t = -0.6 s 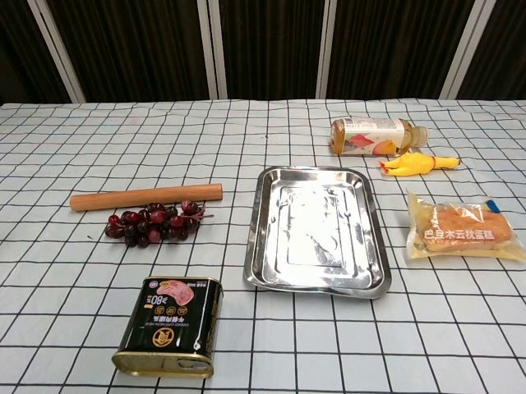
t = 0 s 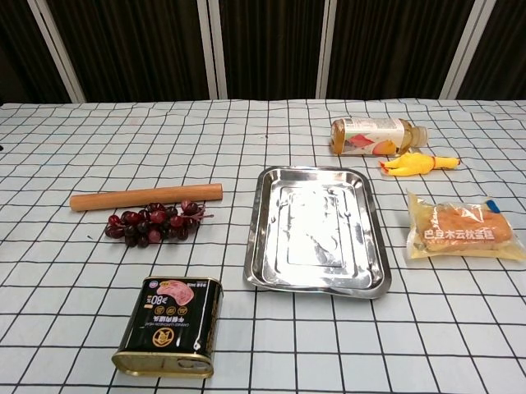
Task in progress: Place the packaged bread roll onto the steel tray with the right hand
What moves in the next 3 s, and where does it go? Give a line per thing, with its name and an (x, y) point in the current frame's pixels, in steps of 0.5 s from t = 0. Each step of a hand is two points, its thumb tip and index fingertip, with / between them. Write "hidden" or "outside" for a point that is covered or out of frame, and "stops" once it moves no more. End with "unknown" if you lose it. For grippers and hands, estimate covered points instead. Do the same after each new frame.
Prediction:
packaged bread roll: (463, 229) (463, 229) (460, 226) (413, 214) (335, 207) (302, 213) (305, 214)
right robot hand: outside (484, 271)/(444, 188) (451, 244)/(428, 185) (402, 224)/(390, 188) (325, 219)/(308, 188) (315, 228)/(283, 177) (350, 231)/(301, 154)

